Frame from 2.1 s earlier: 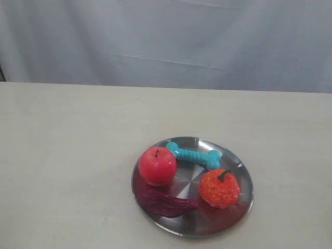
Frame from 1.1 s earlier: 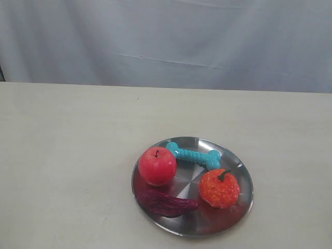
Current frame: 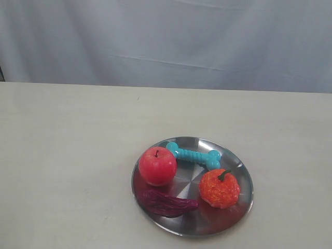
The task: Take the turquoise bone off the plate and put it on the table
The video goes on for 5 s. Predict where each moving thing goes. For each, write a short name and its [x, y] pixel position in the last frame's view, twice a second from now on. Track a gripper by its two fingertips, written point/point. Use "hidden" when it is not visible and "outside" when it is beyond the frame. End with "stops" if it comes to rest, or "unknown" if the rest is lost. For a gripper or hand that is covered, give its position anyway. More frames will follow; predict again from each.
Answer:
turquoise toy bone: [193, 156] [193, 156] [193, 156] [193, 156] [193, 156] [193, 156] [193, 156] [193, 156] [192, 157] [211, 120] [261, 75]
robot's right gripper: outside outside outside [267, 43]/[267, 43] [233, 115]/[237, 112] [185, 147]/[195, 132] [184, 160]/[193, 143] [183, 166]/[192, 150] [184, 162]/[189, 153] [180, 120]/[187, 112] [267, 70]/[280, 65]

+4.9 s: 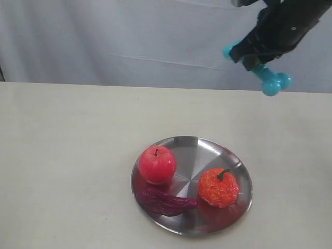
turquoise toy bone: [256, 67] [282, 105] [274, 150] [273, 160] [272, 164] stops
robot's right gripper: [240, 68]/[253, 62] [272, 104]/[284, 99] [265, 147]/[277, 145] [265, 161]/[277, 161] [264, 163]/[277, 163] [255, 167]/[285, 167] [290, 70]/outside [307, 63]/[307, 63] outside outside outside

